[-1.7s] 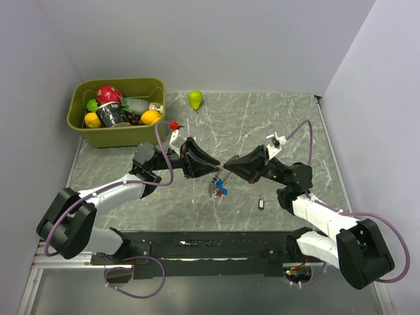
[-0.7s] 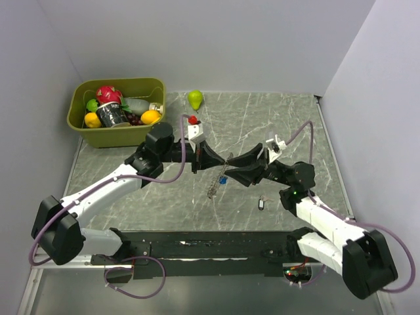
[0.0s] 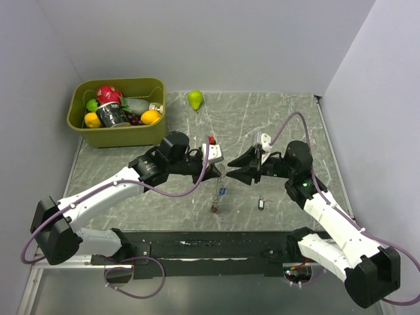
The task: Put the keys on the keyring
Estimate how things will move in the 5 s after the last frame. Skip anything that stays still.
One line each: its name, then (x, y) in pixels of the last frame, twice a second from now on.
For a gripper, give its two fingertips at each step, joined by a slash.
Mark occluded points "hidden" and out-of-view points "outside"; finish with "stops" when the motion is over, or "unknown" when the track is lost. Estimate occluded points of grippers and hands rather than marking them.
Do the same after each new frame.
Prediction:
large metal keyring: (219, 186) (219, 188) (222, 181) (219, 185) (219, 183) (218, 181) (227, 179) (223, 184) (220, 183) stops
key with red tag: (214, 209) (222, 208) (218, 200) (212, 206) (221, 206) (217, 203) (219, 195) (217, 206) stops
robot's left gripper: (220, 175)/(220, 175) (221, 175)/(221, 175) (220, 173)/(220, 174) (208, 160)/(211, 170) (215, 166)/(215, 176) (220, 169)/(219, 177) (222, 172)/(222, 172) (222, 169)/(222, 172) stops
robot's right gripper: (226, 173)/(227, 164) (221, 176)/(222, 174) (221, 173)/(221, 173) (222, 173)/(222, 173) (222, 169)/(222, 169) stops

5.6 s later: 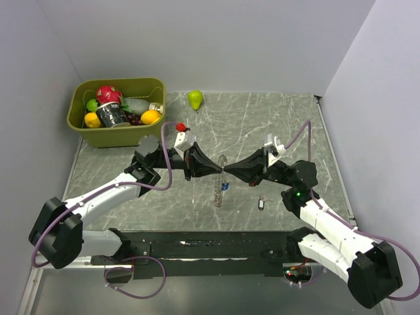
large metal keyring: (220, 180) (220, 180) (222, 181) (220, 179) (215, 184) (211, 188) stops
key with blue tag: (224, 187) (224, 187) (224, 188) (223, 187) (220, 193) (219, 199) stops
key with red tag: (218, 203) (218, 204) (218, 203) (217, 200) (215, 205) (213, 213) stops
key with black tag: (261, 203) (261, 203) (261, 203) (261, 203) (261, 203) (261, 203) (261, 203) (261, 203) (258, 201) (252, 187) (245, 182)
robot's left gripper: (222, 170)/(222, 170) (221, 170)/(221, 170) (222, 170)/(222, 170) (220, 169)/(220, 169) (213, 178)/(213, 178) (211, 181)/(211, 181) stops
robot's right gripper: (224, 167)/(224, 167) (223, 167)/(223, 167) (223, 167)/(223, 167) (224, 172)/(227, 160) (236, 169)/(252, 165) (246, 189)/(263, 192) (253, 191)/(269, 195) (260, 195)/(265, 196) (261, 194)/(261, 194) (256, 180)/(256, 180) (244, 175)/(244, 175)

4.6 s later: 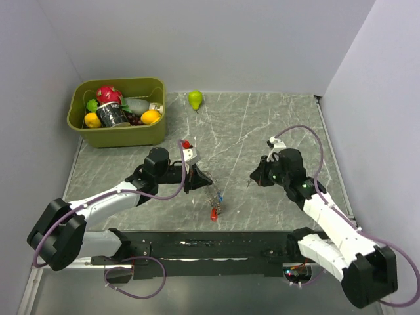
key with black tag: (250, 182) (242, 183) (230, 186) (222, 186) (218, 185) (217, 186) (217, 186) (216, 186) (216, 185) (216, 189) (217, 190)
robot's right gripper: (251, 175)/(251, 175) (242, 174)/(242, 174) (231, 178)/(231, 178) (220, 178)/(220, 178) (215, 178)/(215, 178) (213, 180)/(213, 180) (214, 179)/(214, 179) (216, 177)/(216, 177) (216, 176)/(216, 176) (217, 177)/(228, 168) (223, 175)/(232, 162)

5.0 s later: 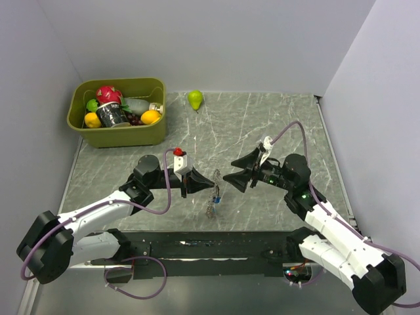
large metal keyring: (214, 192) (216, 192) (217, 192) (218, 193) (218, 192) (217, 191) (217, 189) (221, 192) stops
key with blue tag: (217, 199) (224, 199) (222, 200) (221, 200) (223, 199) (223, 197) (221, 196) (223, 198) stops
key with red tag: (211, 214) (224, 211) (218, 214) (216, 216) (219, 215) (219, 213) (214, 210) (213, 210) (216, 211) stops
key with black tag: (217, 190) (221, 191) (221, 191) (220, 192) (221, 190) (221, 188) (222, 187) (225, 188) stops
robot's left gripper: (214, 184)/(214, 184) (216, 183)/(216, 183) (217, 185)/(217, 185) (216, 185)/(216, 185) (217, 185)/(217, 185) (217, 184)/(217, 184) (217, 170)/(219, 180) (217, 172)/(219, 181) (220, 177)/(221, 183) (222, 178)/(222, 182) (224, 180)/(224, 180)
robot's right gripper: (223, 176)/(231, 163) (219, 186)/(219, 178) (220, 186)/(220, 179) (222, 185)/(222, 176) (219, 182)/(219, 178) (219, 181)/(219, 181) (220, 179)/(220, 179) (224, 179)/(224, 179) stops

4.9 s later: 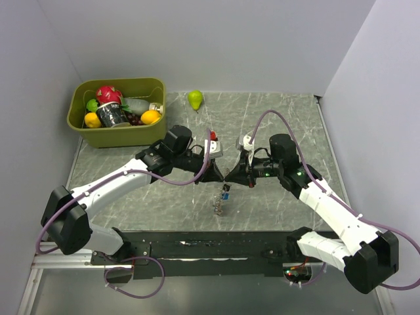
robot's right gripper: (224, 179)/(224, 179) (224, 178)/(225, 174) (228, 180)/(233, 168) (229, 184)/(232, 171) (227, 186)/(227, 180) (226, 186)/(226, 186) (226, 186)/(226, 186) (226, 187)/(226, 187) (228, 192)/(228, 182) (226, 188)/(225, 181) (225, 186)/(225, 186)

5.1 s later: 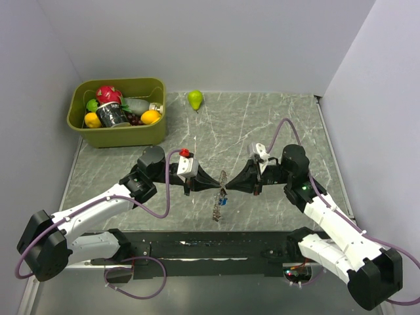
large metal keyring: (219, 194) (220, 194) (220, 193) (220, 190) (219, 191) (217, 191) (215, 192) (215, 192) (217, 193) (221, 189) (224, 182)
key with blue tag: (222, 201) (223, 201) (223, 200) (224, 198) (224, 197) (224, 197) (222, 197) (222, 198) (221, 199) (224, 194) (228, 187)
key with red tag: (215, 218) (215, 217) (216, 217) (218, 214) (217, 215) (218, 216) (212, 217) (216, 217) (212, 218) (217, 211) (223, 205)
key with black tag: (223, 192) (224, 192) (223, 190) (224, 188) (222, 189) (221, 189) (220, 190) (219, 190) (221, 191) (223, 186) (228, 179)
robot's left gripper: (220, 185)/(220, 185) (220, 185)/(220, 185) (220, 183)/(220, 183) (220, 182)/(220, 182) (220, 182)/(220, 182) (220, 182)/(220, 182) (220, 183)/(220, 183) (220, 183)/(220, 183) (220, 183)/(220, 183) (222, 179)/(222, 179) (229, 165)/(229, 165)
robot's right gripper: (225, 186)/(225, 186) (225, 186)/(225, 186) (228, 190)/(229, 180) (227, 193)/(228, 180) (224, 185)/(225, 183) (225, 185)/(225, 185) (223, 188)/(223, 188) (223, 190)/(224, 184) (224, 189)/(230, 173) (226, 189)/(236, 167) (231, 187)/(244, 166)

